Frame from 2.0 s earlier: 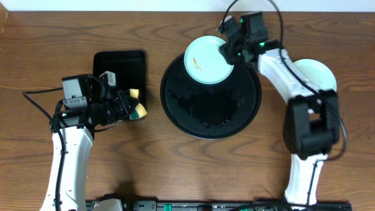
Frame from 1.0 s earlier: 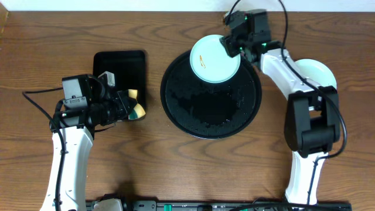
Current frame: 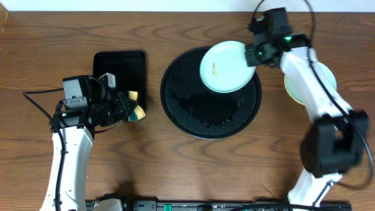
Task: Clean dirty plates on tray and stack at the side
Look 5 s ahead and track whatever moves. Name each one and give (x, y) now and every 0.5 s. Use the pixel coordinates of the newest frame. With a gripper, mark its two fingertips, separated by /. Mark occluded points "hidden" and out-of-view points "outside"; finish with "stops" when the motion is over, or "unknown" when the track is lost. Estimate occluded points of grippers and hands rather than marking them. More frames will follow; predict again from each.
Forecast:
pale green plate: (227, 67) (244, 98) (242, 105) (242, 105) (242, 106) (240, 107) (236, 101) (229, 103) (222, 111) stops
green and yellow sponge: (135, 107) (135, 108) (135, 108) (135, 108) (135, 108) (138, 102) (156, 80) (196, 86) (217, 103) (214, 110) (212, 110)
robot's left gripper: (134, 103)/(135, 103) (134, 105)/(135, 104) (134, 105)/(135, 104) (134, 105)/(135, 104) (134, 105)/(135, 104) (133, 101)/(134, 101) (163, 72)/(164, 72) (199, 83)/(200, 84) (218, 100)/(219, 100) (214, 108)/(215, 109) (211, 107)/(212, 107)
robot's right gripper: (253, 56)/(253, 56) (269, 94)/(269, 94) (260, 99)/(273, 100) (255, 98)/(280, 100) (262, 106)/(269, 107) (264, 103)/(264, 103) (258, 95)/(258, 95) (252, 101)/(252, 101) (247, 110)/(247, 110) stops

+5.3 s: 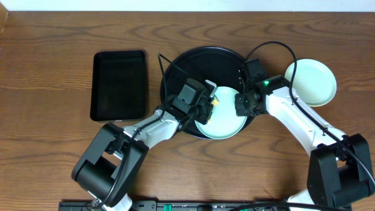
pale green plate: (221, 113) (221, 113) (221, 113) (220, 113) (220, 113) (220, 108) (221, 87) (220, 84) (274, 80) (311, 81) (310, 81)
green and yellow sponge: (212, 108) (214, 101) (215, 97) (214, 73) (151, 74) (124, 78) stops
robot's left gripper: (211, 105)/(212, 106) (214, 98)/(215, 99) (217, 93)/(218, 93) (210, 67)/(211, 67) (131, 67)/(132, 67) (120, 81)/(133, 79) (115, 81)/(136, 79) stops
robot's right gripper: (245, 109)/(245, 109) (245, 109)/(245, 109) (245, 109)/(245, 109) (245, 109)/(245, 109) (245, 108)/(245, 108) (244, 107)/(244, 107) (265, 68)/(265, 68) (233, 79)/(233, 79) (321, 74)/(321, 74) (337, 77)/(350, 89) (274, 74)/(296, 78)

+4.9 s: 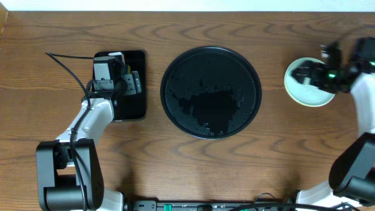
robot's left gripper: (115, 81)/(137, 79) (115, 81)/(137, 79) (115, 81)/(137, 79) (115, 81)/(137, 79) (115, 81)/(137, 79) (115, 81)/(137, 79) (115, 81)/(137, 79) (115, 81)/(137, 79) (115, 81)/(137, 79) (103, 81)/(128, 78) (72, 81)/(107, 79)
robot's right gripper: (288, 73)/(310, 80) (254, 78)/(276, 77) (255, 73)/(281, 67) (287, 104)/(331, 88) (280, 129)/(326, 113) (271, 118)/(306, 110) (266, 123)/(298, 118) stops

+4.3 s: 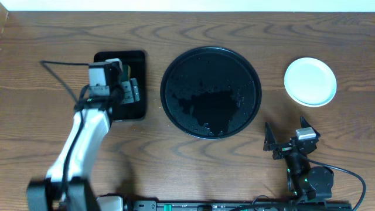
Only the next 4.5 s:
robot's left gripper: (113, 89)/(135, 86) (86, 76)/(116, 73) (82, 104)/(114, 102) (81, 111)/(114, 110) (104, 121)/(129, 118) stops

